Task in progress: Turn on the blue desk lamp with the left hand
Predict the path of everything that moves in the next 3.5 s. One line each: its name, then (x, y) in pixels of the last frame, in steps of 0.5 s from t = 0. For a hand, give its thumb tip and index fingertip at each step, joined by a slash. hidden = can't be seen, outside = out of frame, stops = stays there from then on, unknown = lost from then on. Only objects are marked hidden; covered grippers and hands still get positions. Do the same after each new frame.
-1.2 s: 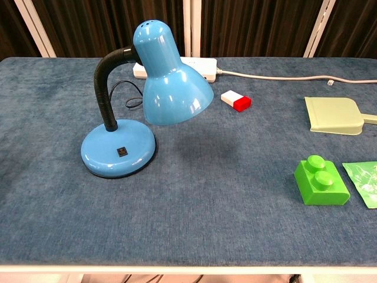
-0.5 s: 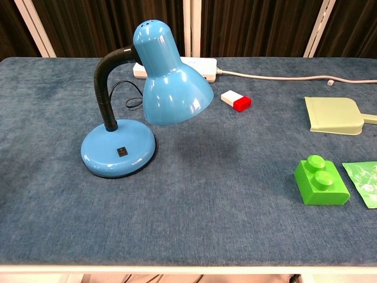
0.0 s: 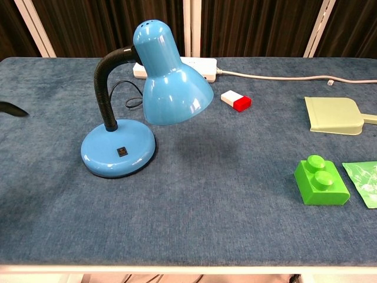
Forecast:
left robot hand: (0, 157)/(28, 114) (62, 177)/(103, 137) (84, 185)/(122, 143) (85, 189)/(125, 152) (85, 191)/(126, 154) (88, 192)/(131, 158) (88, 196)/(131, 159) (64, 173)/(101, 138)

